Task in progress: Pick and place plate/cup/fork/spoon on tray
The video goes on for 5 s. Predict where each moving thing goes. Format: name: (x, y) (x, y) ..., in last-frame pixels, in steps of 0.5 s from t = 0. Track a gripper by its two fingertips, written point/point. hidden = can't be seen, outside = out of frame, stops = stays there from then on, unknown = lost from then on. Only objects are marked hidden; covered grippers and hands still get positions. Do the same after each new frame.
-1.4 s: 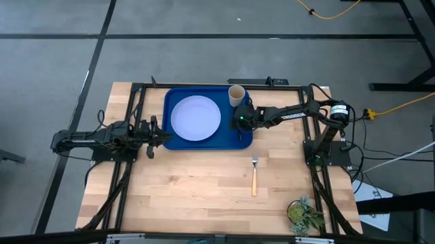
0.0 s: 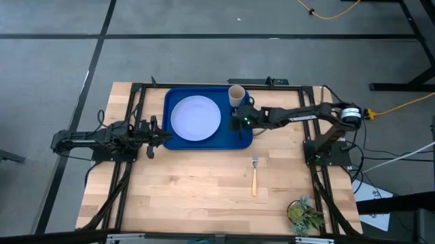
fork with wooden handle: (255, 174) (255, 174) (255, 174) (255, 174) (255, 174) (255, 174) (255, 174) hidden hidden hidden (228, 125)
robot's right gripper: (232, 123)/(238, 122) (233, 151)/(238, 151) (244, 161)/(251, 161) (250, 167)/(257, 167) (250, 173)/(258, 173) (250, 174)/(257, 174) (253, 177)/(257, 177) (247, 175)/(249, 175) (239, 155)/(241, 155) (231, 130)/(233, 130) (228, 125)/(230, 125)

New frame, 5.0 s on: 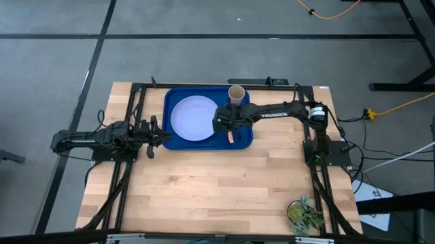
robot's right gripper: (228, 125)/(230, 125) (226, 126)/(228, 125) (229, 125)/(231, 125) (229, 126)/(232, 125) (228, 126)/(231, 126) (228, 127)/(231, 126) (226, 127)/(231, 127) (227, 125)/(231, 125) (226, 147)/(230, 144) (258, 136)/(262, 132) (264, 149)/(266, 145)

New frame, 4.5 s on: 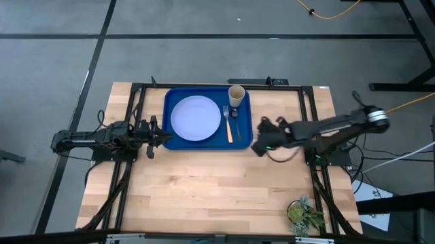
robot's right gripper: (258, 136)/(262, 132) (264, 149)/(266, 145) (259, 154)/(260, 149) (260, 154)/(260, 149) (262, 146)/(262, 142) (255, 138)/(256, 134) (235, 129)/(236, 125) (240, 130)/(241, 126) (237, 131)/(239, 127) (237, 127)/(238, 123) (234, 118)/(235, 115)

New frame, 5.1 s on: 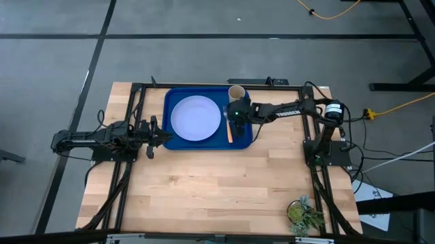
robot's right gripper: (234, 117)/(234, 115) (234, 114)/(234, 114) (231, 117)/(231, 117) (229, 119)/(229, 119) (231, 121)/(231, 121) (232, 121)/(232, 121) (234, 119)/(234, 119) (234, 120)/(234, 120) (233, 120)/(233, 120) (240, 116)/(240, 115) (253, 141)/(253, 140)

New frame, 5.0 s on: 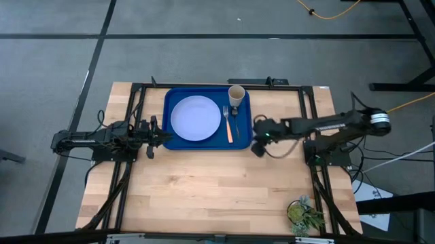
robot's right gripper: (253, 138)/(253, 138) (253, 145)/(253, 145) (244, 140)/(244, 140) (243, 134)/(243, 133) (243, 135)/(243, 134) (242, 135)/(242, 134) (239, 134)/(239, 133) (239, 135)/(239, 135) (237, 135)/(237, 135) (242, 133)/(242, 133) (263, 140)/(263, 139)

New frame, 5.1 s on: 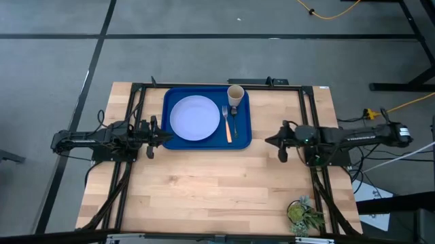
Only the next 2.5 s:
robot's right gripper: (265, 141)/(265, 140) (272, 137)/(272, 137) stops

